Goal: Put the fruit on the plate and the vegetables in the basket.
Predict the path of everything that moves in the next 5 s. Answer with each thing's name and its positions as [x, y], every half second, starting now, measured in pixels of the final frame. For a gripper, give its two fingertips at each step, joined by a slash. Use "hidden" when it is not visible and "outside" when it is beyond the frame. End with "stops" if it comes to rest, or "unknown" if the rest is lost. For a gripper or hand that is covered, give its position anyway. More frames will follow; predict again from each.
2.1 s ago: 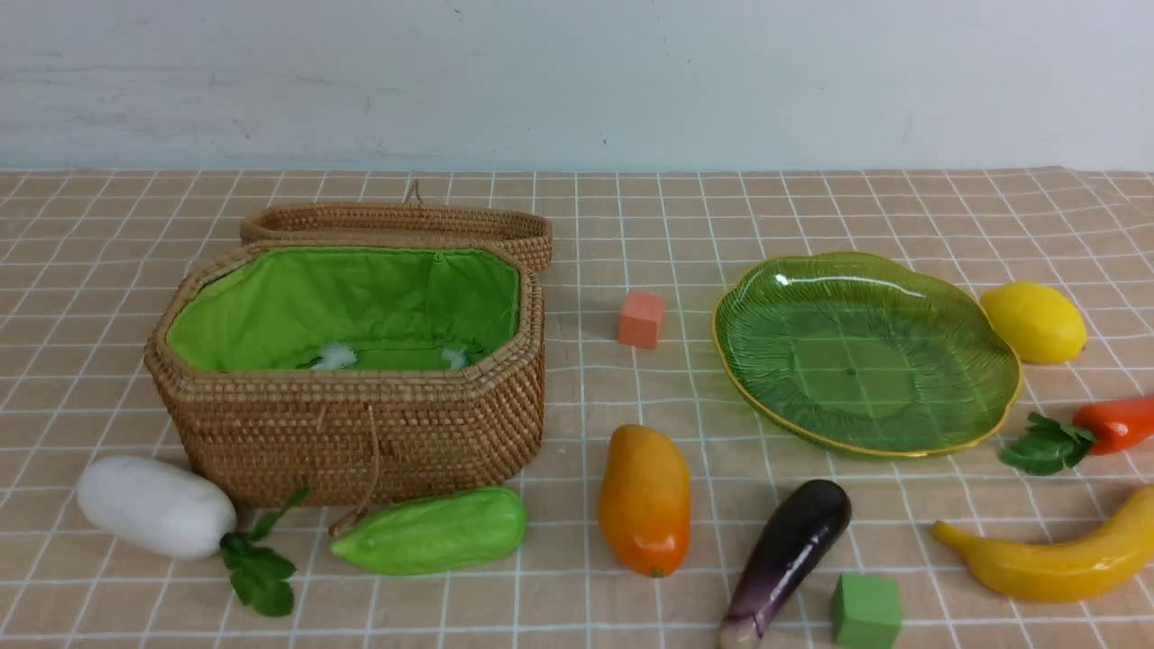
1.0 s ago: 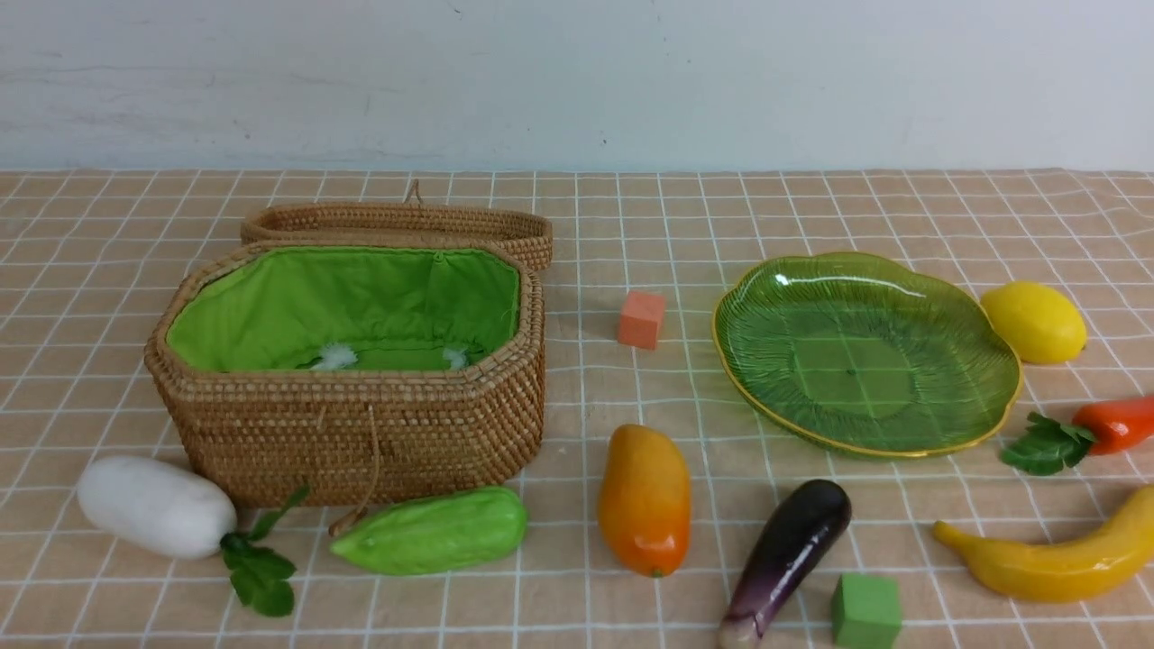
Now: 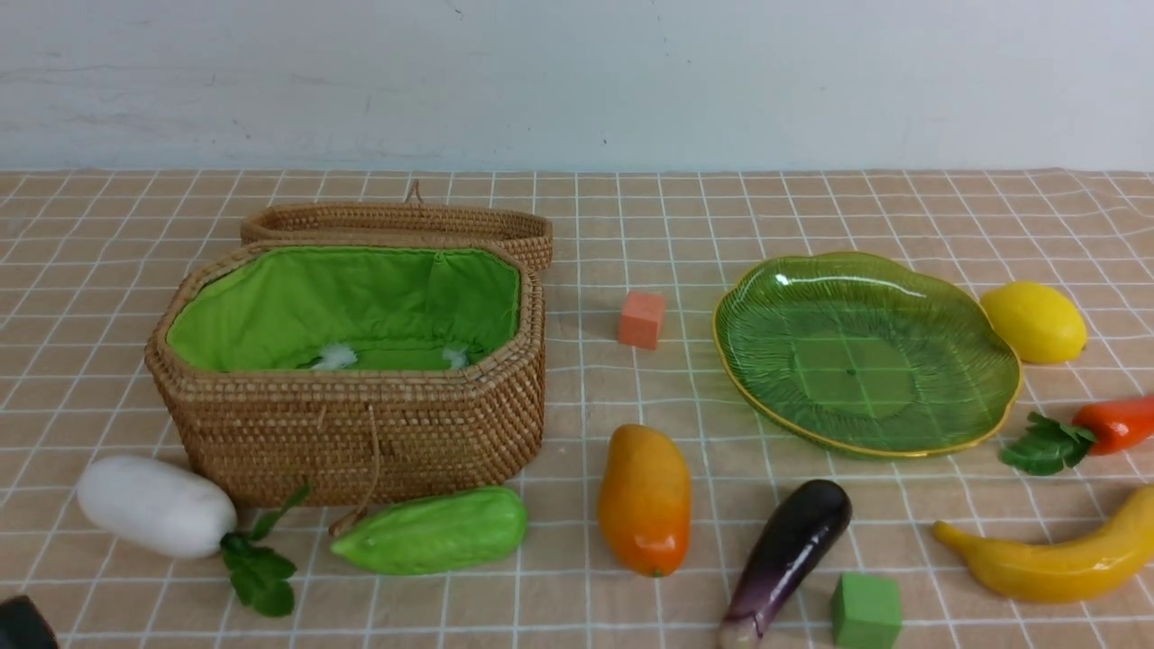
white radish with leaves: [161, 510] [161, 510] [153, 512] [141, 514] [112, 528] [111, 380] [261, 165] [396, 294] [406, 361] stops
robot's left gripper: [19, 616]/[19, 616] [147, 569]/[147, 569] outside [35, 526]/[112, 468] [79, 547]/[142, 491] outside/[57, 357] [359, 85]/[401, 159] [407, 195]/[435, 284] [392, 257]/[395, 260] [411, 532]/[432, 577] [437, 493]/[459, 584]

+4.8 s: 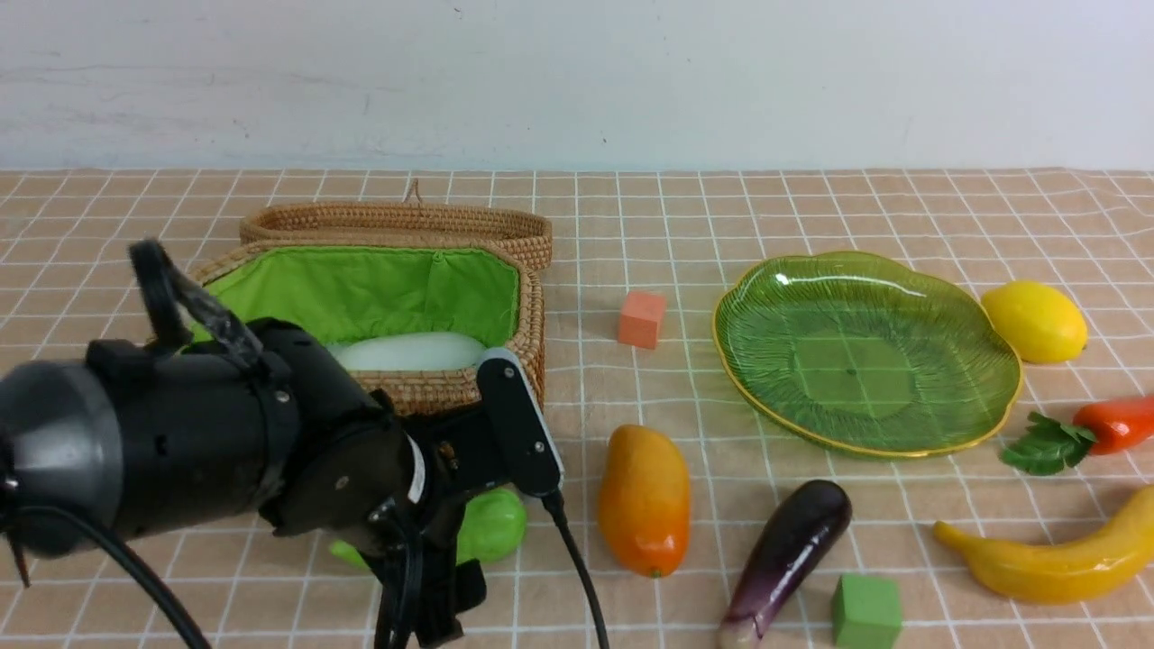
green gourd: [433, 532] [433, 543] [433, 561] [429, 549] [425, 538] [426, 539] [391, 523] [332, 249] [321, 332] [303, 344] [303, 344]
robot's left gripper: [428, 495]/[459, 591] [430, 525]/[451, 600] [432, 541]/[464, 615] [420, 509]/[461, 585] [404, 489]/[445, 558] [397, 517]/[438, 581] [358, 515]/[403, 576] [295, 230]/[336, 293] [250, 285]/[333, 342] [650, 422]/[653, 424] [609, 449]/[691, 493]

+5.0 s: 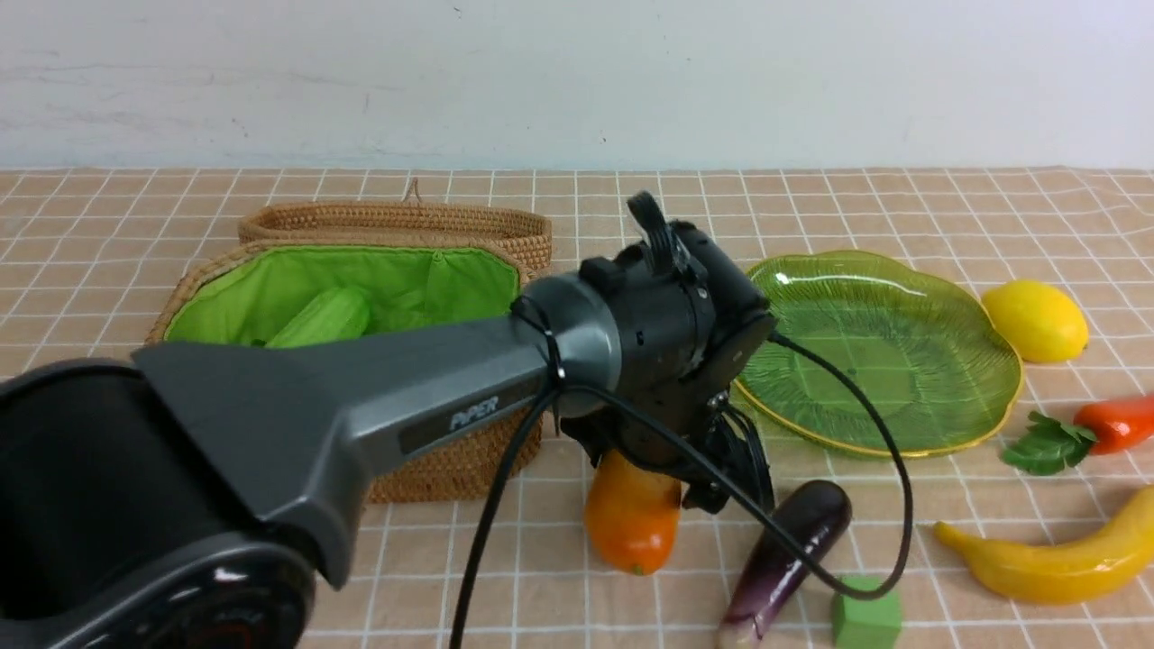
orange mango: [637, 499] [707, 402] [832, 374] [918, 362] [937, 365] [922, 350] [925, 355] [932, 365] [931, 362] [918, 351] [913, 347]
purple eggplant: [788, 559] [788, 559] [788, 559] [788, 559] [788, 559] [788, 559] [784, 561] [734, 431] [479, 222] hidden hidden
robot's left gripper: [609, 449]/[691, 493] [685, 376]/[756, 408] [866, 308]/[934, 341] [835, 256]/[916, 293] [748, 311]/[748, 311] [751, 548]/[755, 551] [728, 566]/[786, 614] [689, 517]/[725, 552] [378, 196]/[409, 234] [332, 266]/[358, 320] [377, 185]/[398, 194]

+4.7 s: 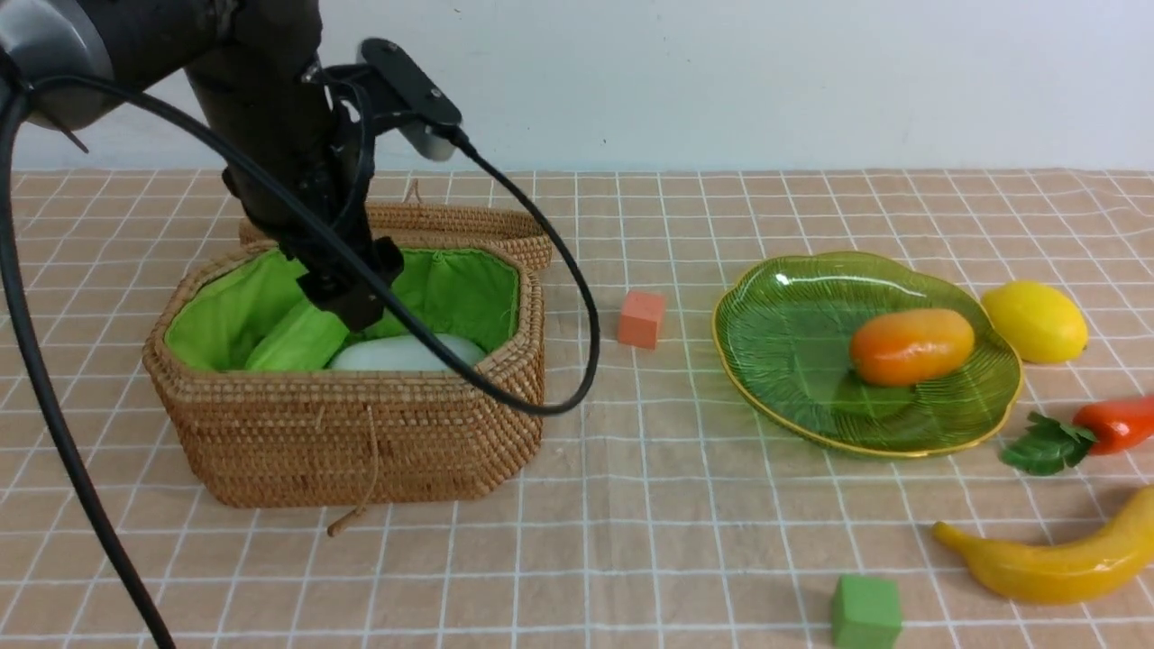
yellow banana: [1064, 559] [1064, 559] [1064, 559] [1069, 546] [1075, 429] [840, 274] [829, 344] [829, 361] stops
orange carrot with leaves: [1118, 425] [1118, 425] [1118, 425] [1118, 425] [1118, 425] [1118, 425] [1118, 425] [1118, 425] [1122, 432] [1103, 396] [879, 209]
robot's left gripper: [310, 246]/[365, 316] [375, 267]/[375, 267] [311, 642]/[311, 642] [287, 608]/[287, 608] [288, 597]/[288, 597] [288, 594]/[288, 594] [288, 594]/[288, 594] [290, 561]/[291, 562] [292, 564]/[292, 565] [296, 576]/[296, 577] [189, 547]/[191, 547]
robot's right gripper: outside [1100, 507]/[1138, 496] [1136, 517]/outside [1059, 546]/[1128, 578] [1050, 391]/[1101, 410] [829, 256]/[865, 257] [810, 282]/[872, 284] [1143, 292]/outside [1095, 396]/outside [1090, 433]/[1143, 456] [828, 161]/[876, 161]

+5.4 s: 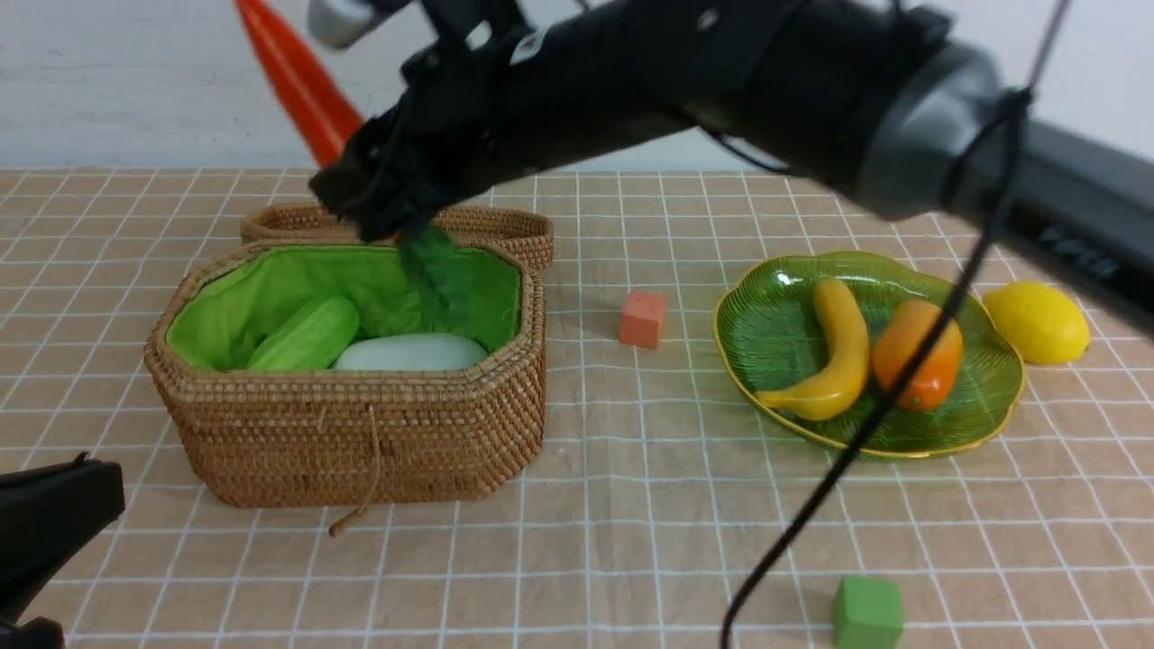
orange carrot with leaves: [341, 139] [370, 258] [388, 330] stops
yellow lemon: [1033, 323] [1033, 323] [1038, 325] [1048, 330] [1066, 307] [1093, 242] [896, 294] [798, 332] stops
robot's left gripper: [106, 484]/[107, 484] [132, 450]/[133, 451] [168, 385]/[170, 385] [163, 397]/[164, 397] [160, 402]/[162, 402] [160, 402]/[162, 402] [161, 401]/[162, 402] [146, 399]/[148, 400] outside [7, 576]/[13, 579] outside
robot's right gripper: [336, 185]/[377, 145] [443, 222]/[501, 158] [1111, 195]/[1129, 191] [1009, 298]/[1084, 287] [1010, 327]/[1076, 320] [1049, 255]/[1125, 264] [782, 284]/[843, 287] [786, 267]/[855, 263] [1147, 196]/[1148, 196] outside outside

